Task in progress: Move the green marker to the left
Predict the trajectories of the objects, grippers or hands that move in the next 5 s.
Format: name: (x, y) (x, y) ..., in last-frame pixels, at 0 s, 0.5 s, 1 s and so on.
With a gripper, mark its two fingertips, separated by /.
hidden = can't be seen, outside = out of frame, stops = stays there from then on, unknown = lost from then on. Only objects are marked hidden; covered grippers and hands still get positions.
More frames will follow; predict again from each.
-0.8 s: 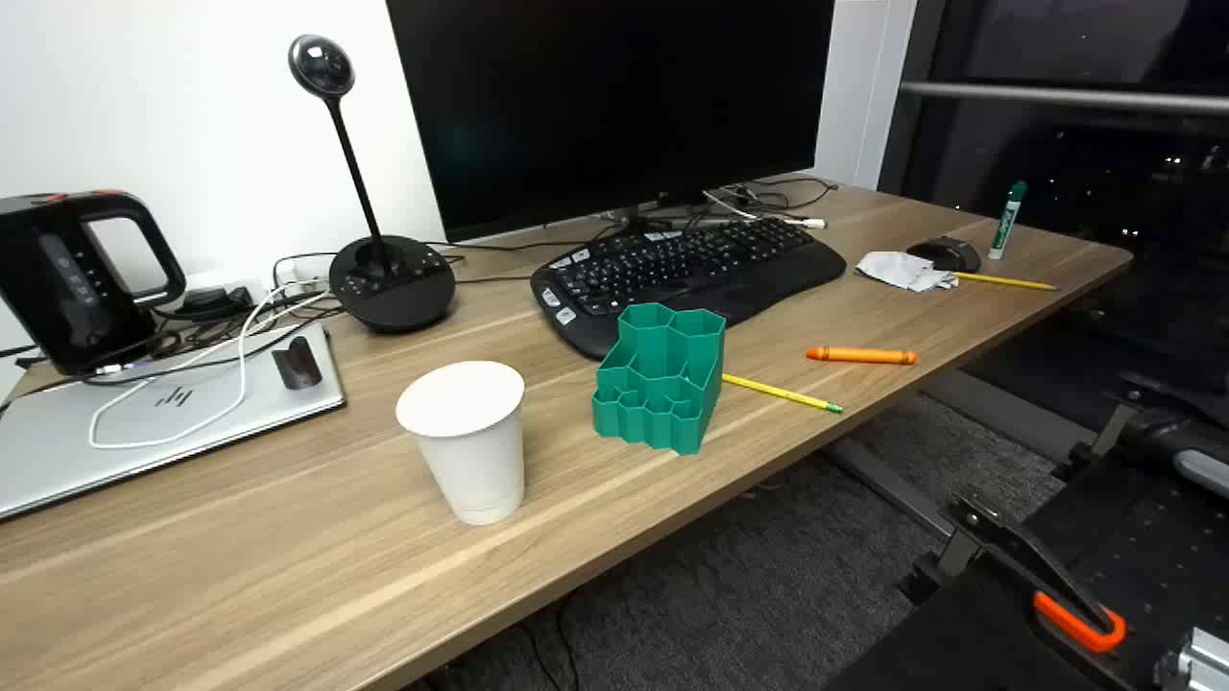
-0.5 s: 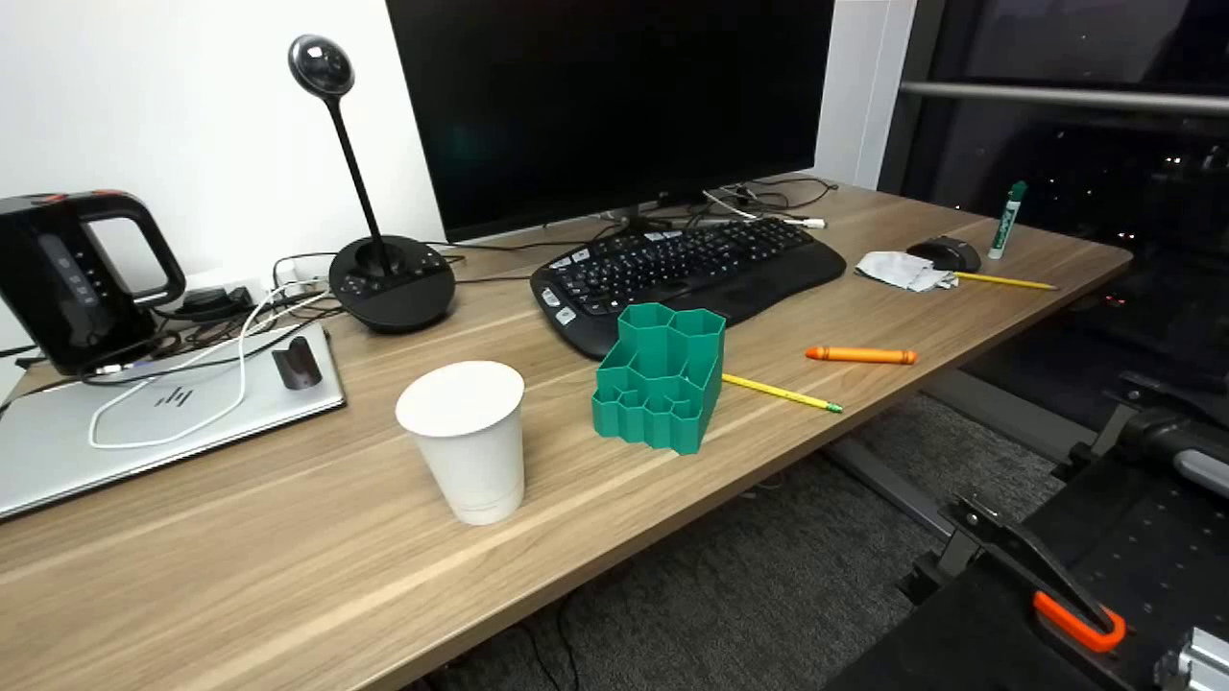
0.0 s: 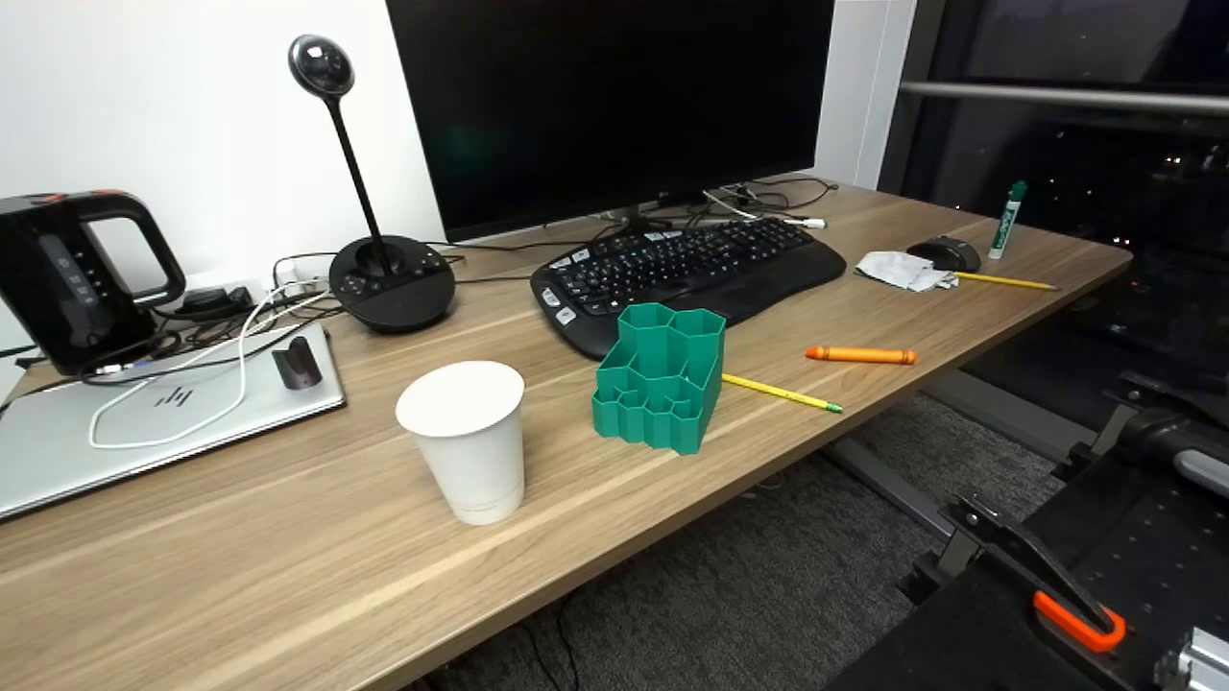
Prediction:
green marker: (1006, 221) (1006, 221) (1006, 221) (1006, 221) (1006, 221) (1006, 221) (1005, 219) (1004, 215) (965, 212) (905, 211) (897, 236)
black robot gripper: outside (1081, 6)/(1164, 17) (1062, 37)/(1144, 51) (1032, 97)/(1113, 95) (995, 153)/(1082, 134) (973, 179)/(1063, 160) (984, 195)/(1042, 181) (992, 193)/(1027, 184) (956, 193)/(981, 186) (902, 196)/(916, 192) (897, 223)/(906, 218)

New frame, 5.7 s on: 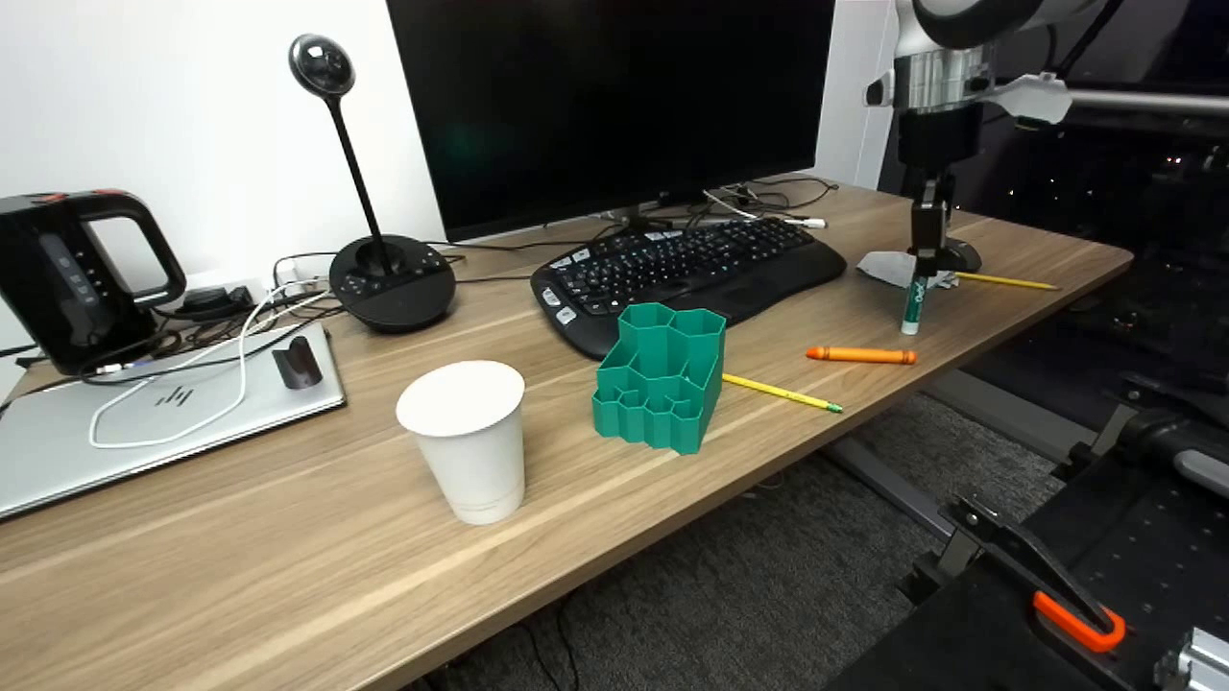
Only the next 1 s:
black robot gripper: (924, 274)/(929, 265) (959, 270)/(961, 246) (979, 267)/(979, 234)

